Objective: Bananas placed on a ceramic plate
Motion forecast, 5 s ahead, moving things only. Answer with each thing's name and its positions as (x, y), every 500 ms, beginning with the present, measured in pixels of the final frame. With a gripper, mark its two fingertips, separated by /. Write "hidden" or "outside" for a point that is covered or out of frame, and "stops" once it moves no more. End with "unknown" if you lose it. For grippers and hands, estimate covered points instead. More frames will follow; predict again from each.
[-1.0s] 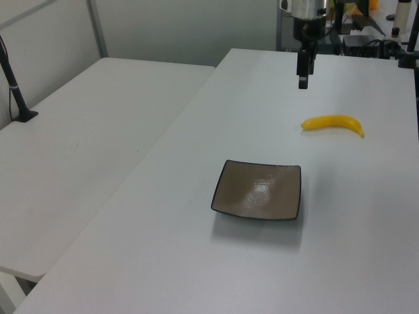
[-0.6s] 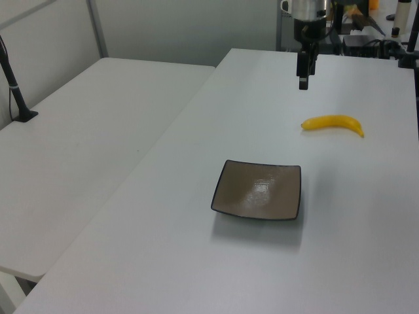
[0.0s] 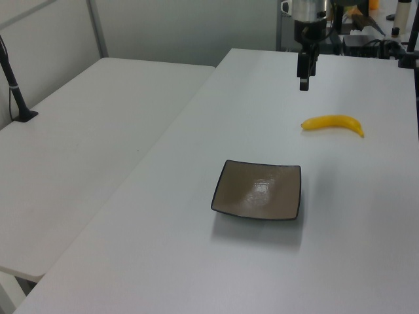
yellow banana: (334, 122) (334, 122) (334, 122) (334, 122) (334, 122) (329, 124) (324, 118) (309, 103) (292, 101) (273, 124) (249, 159)
gripper: (311, 77)/(304, 90) (310, 64)/(302, 79) (323, 67)/(317, 82) (329, 89)/(326, 105) (330, 111)/(328, 127) (330, 122)/(329, 128) (324, 115)/(323, 120) (309, 101)/(308, 106) (293, 100)/(292, 104) (274, 124)/(271, 128) (250, 151)/(245, 158)

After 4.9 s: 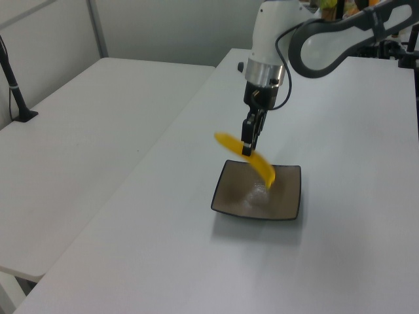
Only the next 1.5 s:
yellow banana: (248, 156) (254, 176) (258, 188) (258, 188)
gripper: (251, 150)/(246, 155) (252, 141)/(243, 152) (290, 109)/(288, 126) (312, 69)/(307, 83)

